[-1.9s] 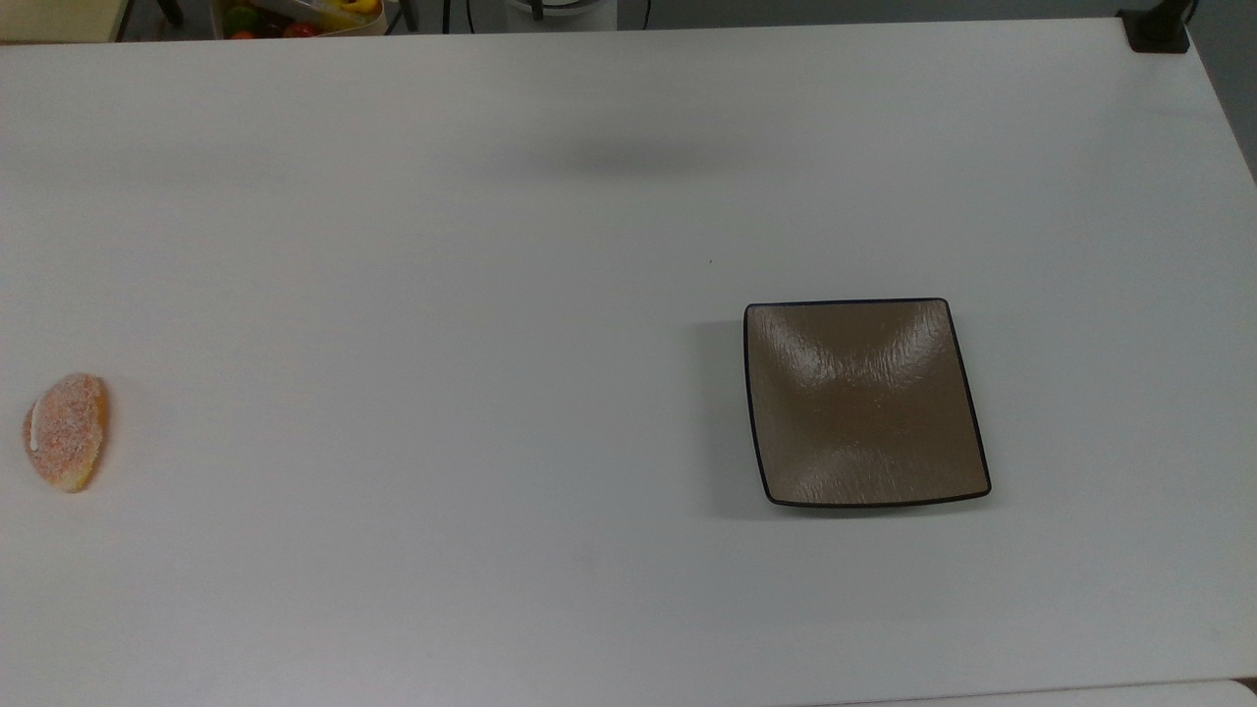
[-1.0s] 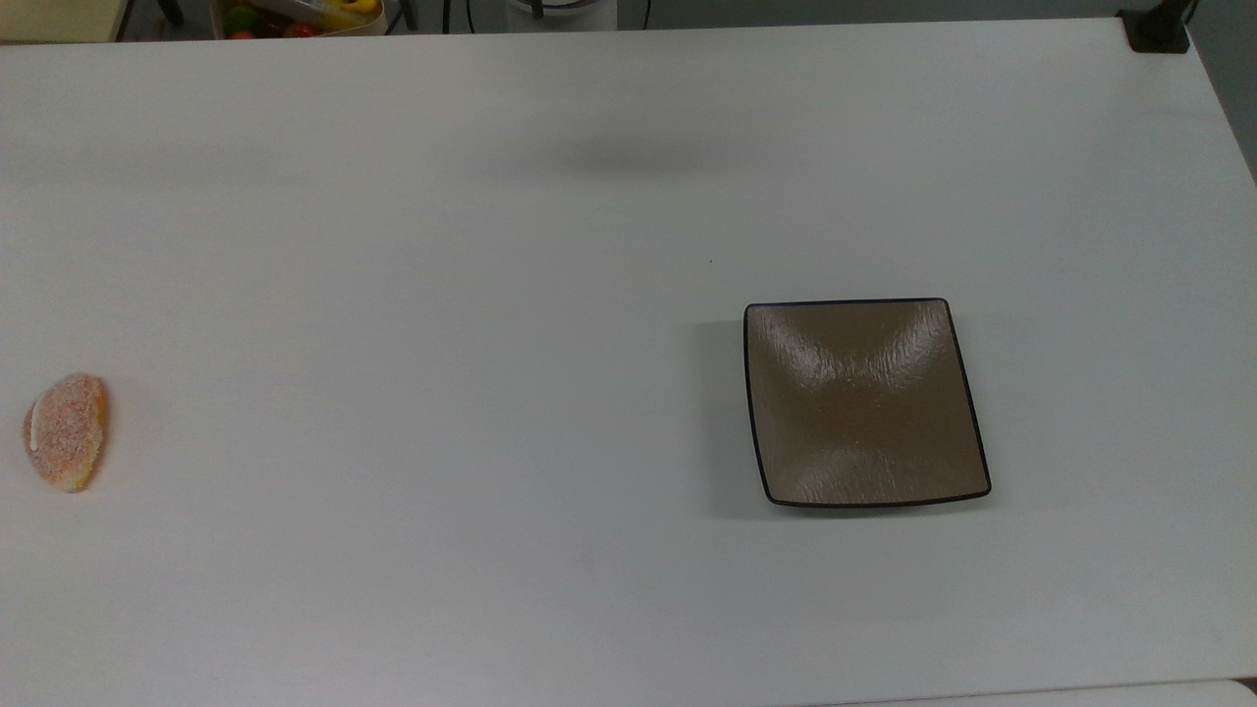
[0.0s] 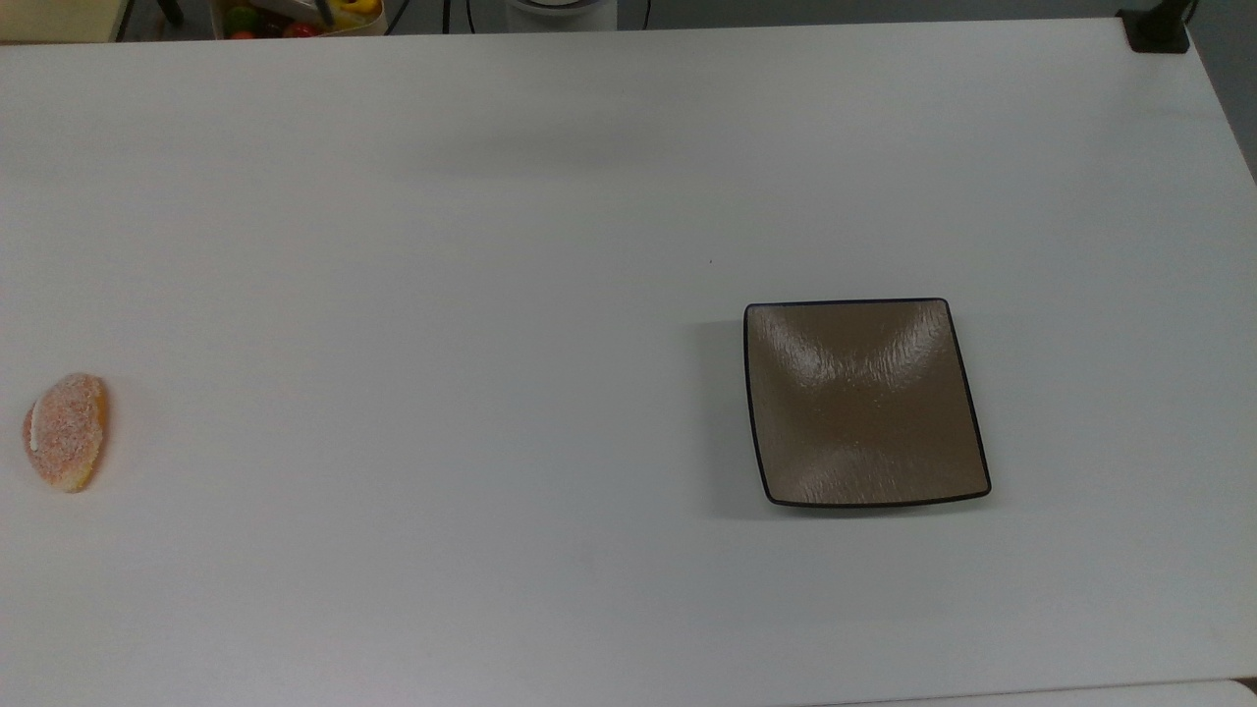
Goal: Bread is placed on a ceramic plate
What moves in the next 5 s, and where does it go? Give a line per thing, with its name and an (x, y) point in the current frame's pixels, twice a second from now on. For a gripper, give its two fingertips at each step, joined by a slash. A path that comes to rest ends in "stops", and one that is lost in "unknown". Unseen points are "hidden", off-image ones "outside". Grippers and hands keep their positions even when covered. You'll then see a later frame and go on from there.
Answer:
oval sesame bread: (67, 432) (67, 432) (67, 432) (67, 432) (67, 432) (67, 432) (65, 434) (62, 436) (47, 428) (101, 356) (203, 261)
gripper: (325, 21)/outside (166, 91)/(283, 81) (41, 202)/(158, 208) (4, 316)/(111, 329) outside/(99, 398) (5, 396)/(100, 418) (18, 405)/(105, 426) (42, 418)/(85, 429) (29, 412)/(70, 422) (52, 352)/(96, 362) (170, 240)/(219, 246)

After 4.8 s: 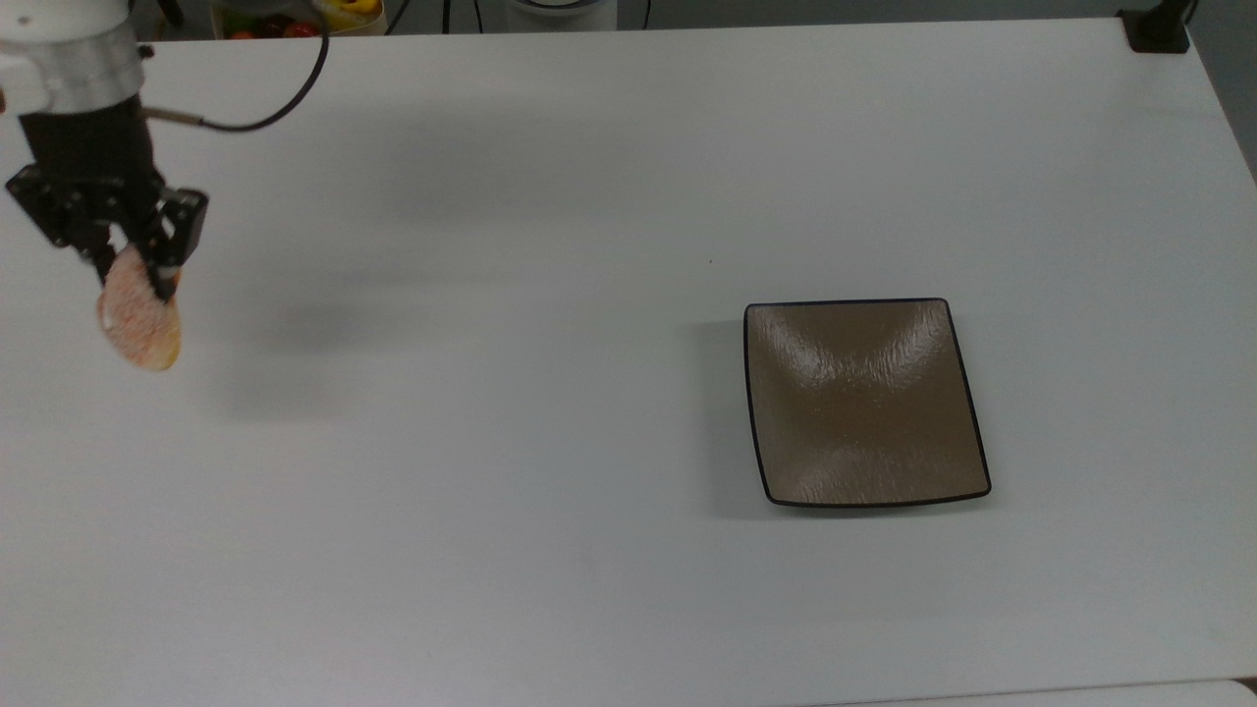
oval sesame bread: (139, 306) (306, 199) (521, 189) (690, 227) (790, 322) (847, 381) (861, 411) stops
gripper: (118, 286)/(164, 294) (273, 185)/(324, 188) (491, 178)/(541, 179) (656, 215)/(705, 218) (760, 313)/(804, 315) (825, 372)/(865, 371) (838, 404)/(876, 405) (834, 407)/(889, 409) (840, 385)/(931, 390) (782, 278)/(889, 300) (684, 106)/(790, 146)

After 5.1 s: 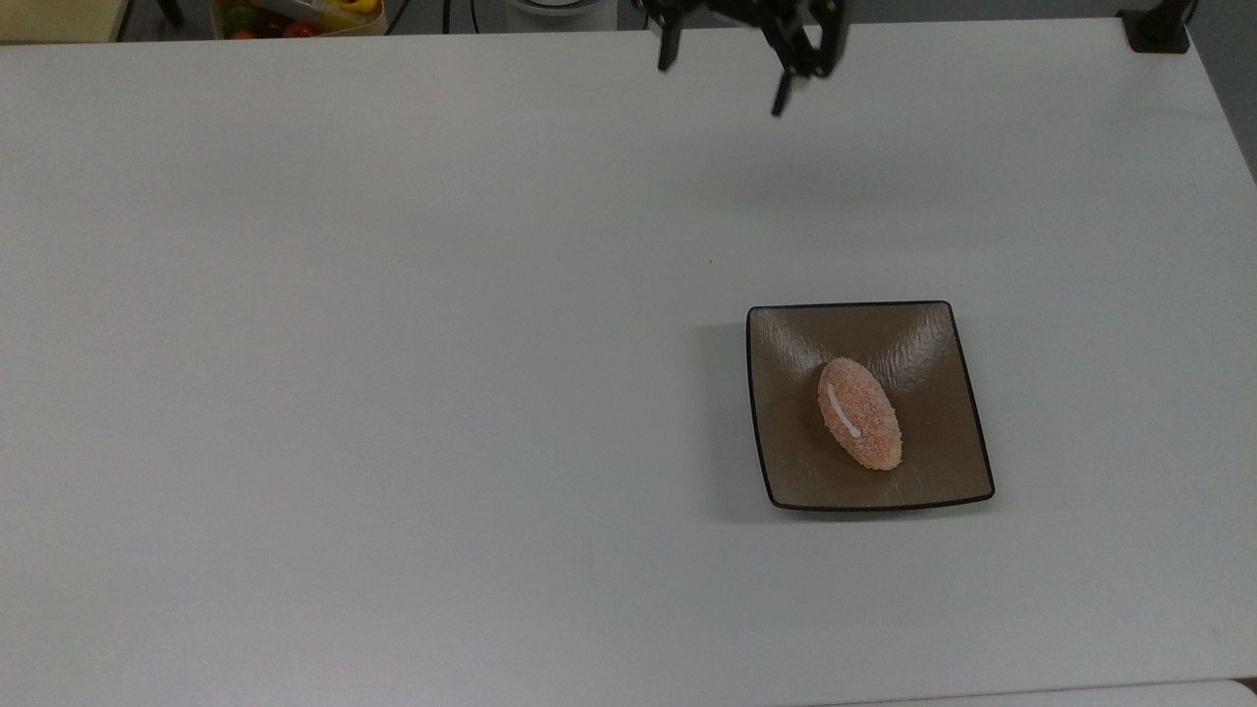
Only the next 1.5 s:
gripper: (671, 73)/(774, 115) outside outside (495, 15)/outside

